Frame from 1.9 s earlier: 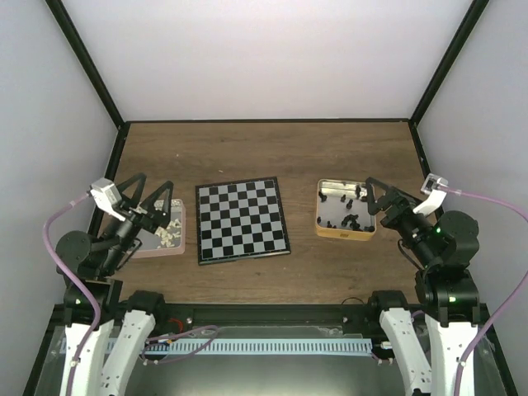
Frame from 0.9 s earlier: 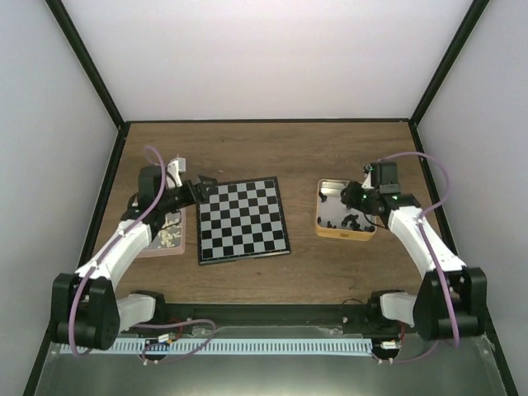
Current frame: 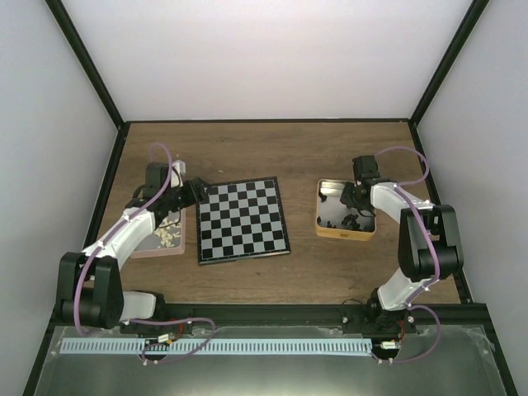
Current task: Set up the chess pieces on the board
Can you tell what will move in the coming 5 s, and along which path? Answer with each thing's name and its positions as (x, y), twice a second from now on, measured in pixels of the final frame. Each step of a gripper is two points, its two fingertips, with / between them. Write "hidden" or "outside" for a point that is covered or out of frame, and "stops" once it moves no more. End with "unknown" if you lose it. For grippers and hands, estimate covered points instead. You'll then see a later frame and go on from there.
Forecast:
left gripper: (205, 182)/(210, 188) (203, 175)/(207, 181) (199, 164)/(202, 170) (196, 160)/(198, 165) (193, 160)/(196, 165) stops
right gripper: (344, 202)/(346, 198) (337, 192)/(339, 188) (294, 202)/(295, 197) (263, 213)/(262, 209) (249, 224)/(247, 220) (244, 236)/(240, 233) (238, 249)/(234, 245) (236, 247)/(232, 243) (235, 247)/(231, 244) (234, 247)/(230, 244) (232, 241)/(228, 238)

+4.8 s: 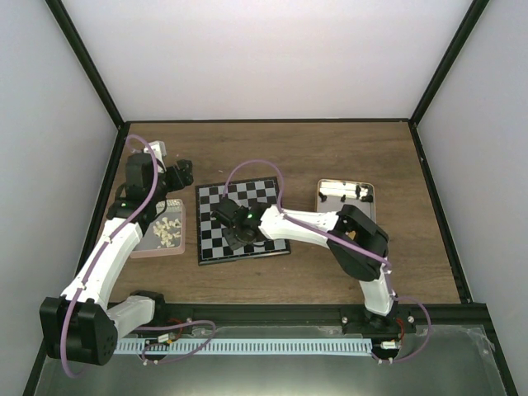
right gripper: (233, 247)/(229, 244) (230, 228)/(226, 225) (227, 208)/(223, 206) (225, 197)/(221, 195) (223, 193)/(219, 191) (225, 196)/(220, 193) (225, 199)/(221, 196) (231, 192)/(228, 189) (265, 193)/(263, 189) (325, 212)/(324, 208) (323, 220)/(322, 215)

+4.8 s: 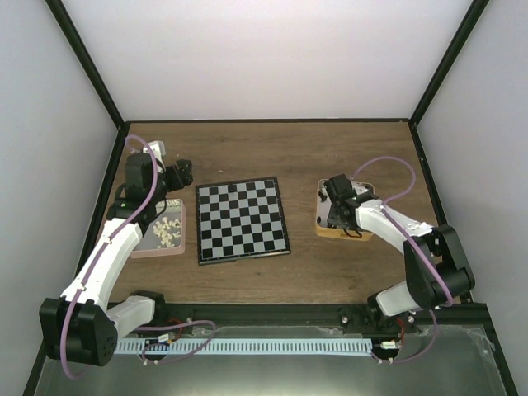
right gripper: (332, 223)/(330, 219) (306, 213)/(304, 209) (280, 203)/(278, 199) (251, 195)/(249, 191) (244, 194)/(241, 190) (236, 192)/(233, 189) (243, 189)/(241, 185) (257, 187)/(255, 182) (308, 191)/(307, 186) (318, 199)/(317, 194) (321, 201)/(320, 197)

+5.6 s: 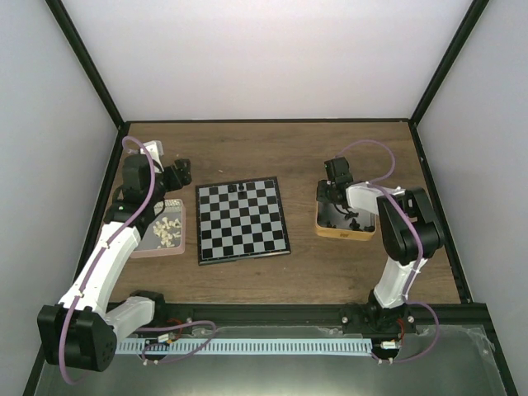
black chess piece: hidden hidden hidden hidden hidden hidden (311, 197) (302, 203) (301, 203) (299, 206) hidden
left gripper: (188, 160)/(191, 166) (193, 160)/(195, 166) (196, 160)/(198, 166) (198, 161)/(199, 167) (205, 163)/(208, 168) (236, 172)/(239, 178) (278, 187)/(280, 192) (299, 197)/(298, 201) (302, 199)/(302, 204) (298, 202)/(298, 206) (254, 187)/(254, 192)
right gripper: (320, 200)/(319, 196) (320, 198)/(319, 194) (319, 195)/(318, 190) (318, 194)/(318, 190) (321, 196)/(320, 192) (322, 195)/(321, 191) (315, 199)/(315, 195) (306, 203)/(307, 199) (305, 203)/(305, 200) (303, 201)/(304, 197) (307, 198)/(308, 194)

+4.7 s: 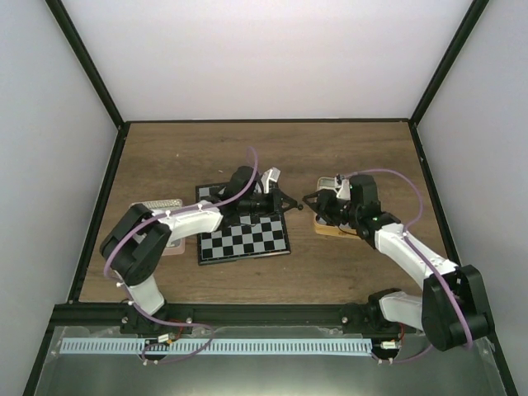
black chess piece: (298, 207) hidden hidden hidden hidden (222, 190) stops
left gripper: (296, 203)/(296, 207) (232, 179)/(232, 185) (216, 180)/(214, 184) (219, 182)/(216, 185) (223, 184)/(218, 187) (224, 181)/(220, 184) (224, 172)/(222, 176) (223, 163)/(223, 168) stops
right gripper: (303, 200)/(304, 196) (309, 197)/(310, 193) (313, 199)/(314, 196) (313, 200)/(314, 197) (313, 201)/(313, 198) (316, 203)/(315, 200) (324, 207)/(323, 203) (332, 210)/(331, 206) (334, 209)/(332, 205) (334, 210)/(332, 205) (327, 211)/(325, 207)

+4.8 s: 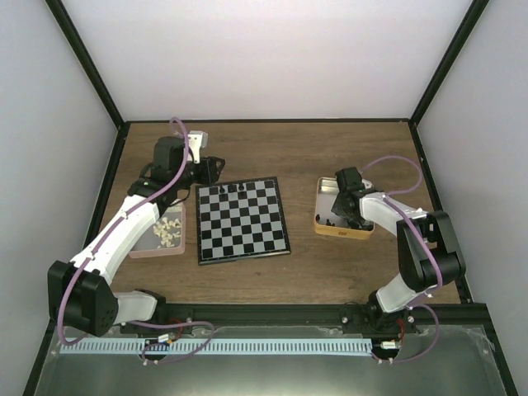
right gripper: (334, 213)/(332, 209) (312, 206)/(310, 202) (290, 199)/(288, 195) (268, 196)/(265, 192) (265, 197)/(262, 193) (270, 197)/(266, 193) (311, 194)/(310, 190) (327, 203)/(325, 199) (330, 207)/(328, 203) (331, 203)/(328, 199) (314, 190)/(313, 186)

